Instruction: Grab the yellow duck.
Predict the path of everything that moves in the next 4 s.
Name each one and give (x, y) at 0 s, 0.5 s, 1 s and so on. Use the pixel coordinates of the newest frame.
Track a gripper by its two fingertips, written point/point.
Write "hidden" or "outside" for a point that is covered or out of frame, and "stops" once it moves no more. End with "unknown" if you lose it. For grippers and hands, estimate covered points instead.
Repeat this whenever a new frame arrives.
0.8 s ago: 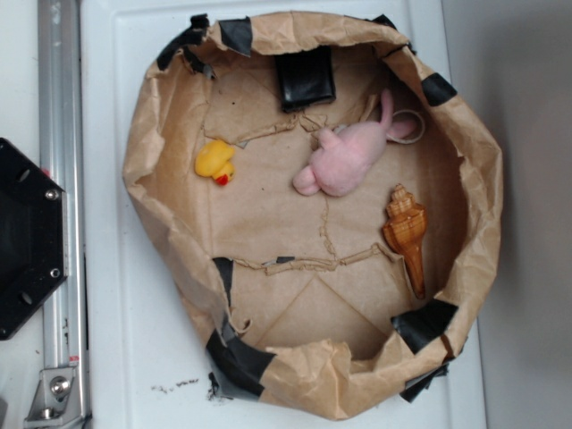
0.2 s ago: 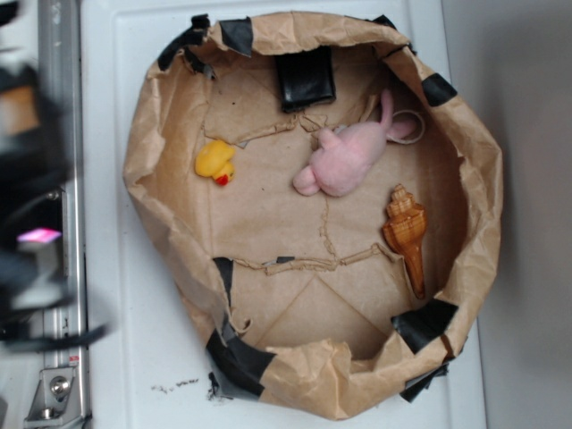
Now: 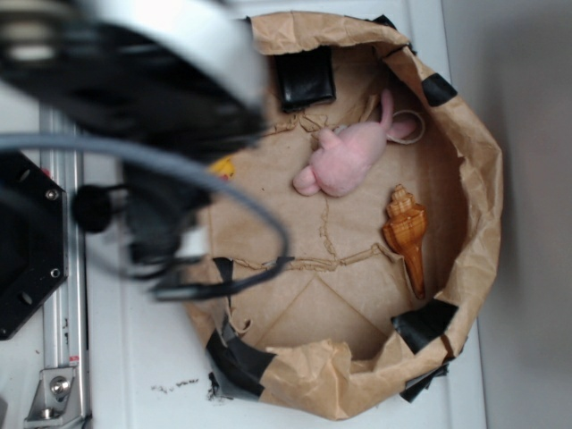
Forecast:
yellow rubber duck: (215, 162) hidden hidden (215, 162) (215, 162) (215, 164) (218, 169) (228, 177) (237, 185)
black robot gripper: (174, 89)/(161, 201) (243, 92)/(231, 199) (269, 94)/(259, 195) (233, 94)/(223, 187) (225, 110)/(216, 192) (222, 134)/(214, 188) (223, 152)/(216, 185) (232, 159)/(225, 195) (241, 165)/(234, 205)

